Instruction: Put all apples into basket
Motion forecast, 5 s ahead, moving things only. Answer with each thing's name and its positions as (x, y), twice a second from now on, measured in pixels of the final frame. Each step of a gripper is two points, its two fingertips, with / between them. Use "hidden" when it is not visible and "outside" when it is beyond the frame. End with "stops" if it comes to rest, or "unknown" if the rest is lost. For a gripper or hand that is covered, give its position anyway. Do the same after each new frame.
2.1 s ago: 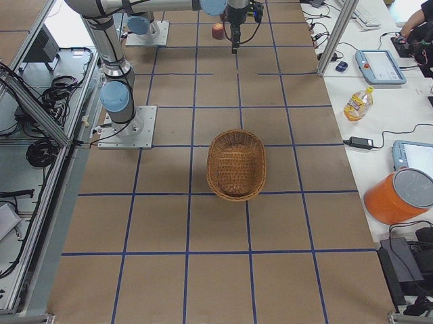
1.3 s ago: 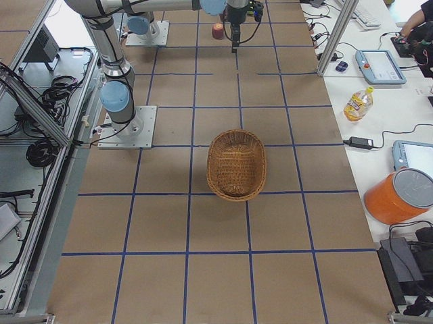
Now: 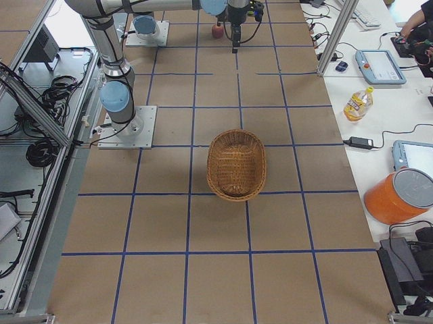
red-yellow apple: (218, 31) (218, 31) (223, 35) (233, 43) (236, 55) (239, 69) (242, 70) stops
robot's left gripper: (218, 17)/(219, 25) (218, 23)/(219, 31) (223, 24)/(225, 30) (234, 37)/(236, 42) (235, 57)/(237, 63) (239, 61)/(241, 69) (245, 36)/(247, 44) (237, 5)/(238, 13) outside/(226, 1) (227, 0)/(225, 7) (226, 7)/(224, 13)
robot's right gripper: (234, 40)/(235, 53) (234, 40)/(235, 52) (234, 39)/(235, 52) (234, 40)/(235, 52) (234, 40)/(235, 52) (234, 40)/(235, 53) (233, 41)/(235, 53) (237, 43)/(237, 55) (250, 49)/(250, 61) (247, 59)/(247, 70) (244, 63)/(244, 74)

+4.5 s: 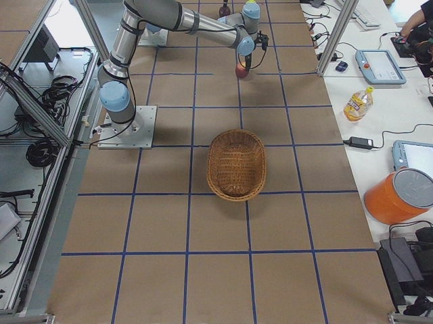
red-yellow apple: (242, 70) (244, 71) (245, 73) (246, 74) (243, 109) (239, 148) (238, 175) (239, 182) (239, 187) stops
dark purple apple: (225, 11) (227, 10) (229, 8) (231, 6) (234, 27) (238, 51) (241, 67) (243, 71) stops
robot's left gripper: (227, 0)/(225, 7) (226, 7)/(225, 12) (224, 10)/(223, 16) (230, 4)/(229, 10) (240, 20)/(241, 28) (241, 47)/(243, 55) (239, 63)/(242, 71) (246, 45)/(248, 53) (249, 9)/(250, 16) outside/(242, 0) outside/(243, 1)
robot's right gripper: (247, 59)/(247, 70) (244, 63)/(245, 74) (244, 65)/(244, 74) (248, 68)/(250, 77) (242, 103)/(246, 115) (236, 145)/(239, 160) (239, 170)/(244, 186) (237, 167)/(242, 186) (238, 130)/(244, 148) (245, 84)/(249, 99) (252, 61)/(254, 74)

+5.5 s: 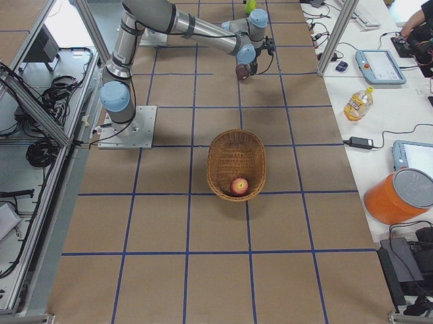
dark purple apple: (243, 71) (243, 71) (243, 72) (243, 75) (244, 89) (244, 104) (242, 127) (238, 155) (237, 163) stops
green apple: (250, 7) (251, 6) (251, 6) (251, 8) (252, 21) (253, 34) (250, 48) (246, 64) hidden hidden hidden
robot's left gripper: outside/(245, 4) (251, 2)/(248, 9) (252, 2)/(249, 8) (252, 1)/(250, 7) (254, 10)/(253, 16) (252, 25)/(254, 31) (248, 48)/(251, 54) (244, 60)/(247, 67) (244, 60)/(247, 68) (250, 27)/(253, 36) outside
robot's right gripper: (250, 61)/(252, 74) (247, 62)/(249, 75) (244, 64)/(247, 76) (242, 67)/(244, 79) (244, 68)/(246, 80) (246, 93)/(249, 106) (240, 125)/(245, 141) (238, 151)/(242, 168) (238, 144)/(242, 163) (239, 106)/(245, 122) (243, 76)/(247, 90)

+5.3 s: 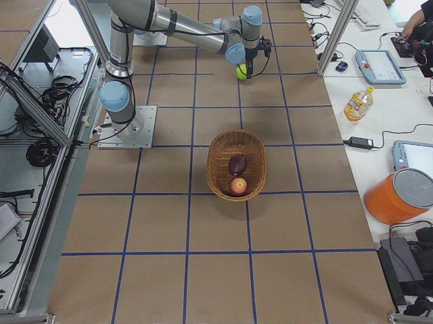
green apple: (243, 72) (243, 72) (243, 72) (244, 72) (243, 87) (241, 111) (239, 131) (236, 146) (228, 145) (229, 144) (231, 142)
robot's right gripper: (248, 65)/(249, 78) (245, 61)/(245, 73) (243, 65)/(242, 77) (243, 68)/(243, 79) (246, 71)/(247, 83) (239, 108)/(243, 120) (234, 133)/(238, 149) (232, 127)/(236, 145) (229, 88)/(231, 105) (230, 57)/(231, 72) (230, 53)/(231, 68)

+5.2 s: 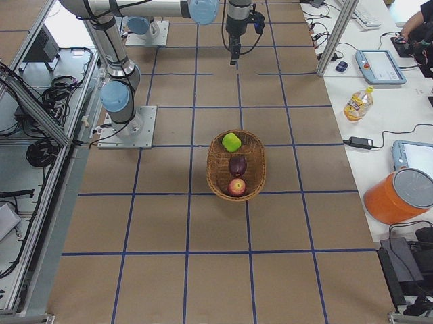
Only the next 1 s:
robot's right gripper: (231, 50)/(233, 64) (236, 38)/(235, 52) (239, 31)/(239, 44)

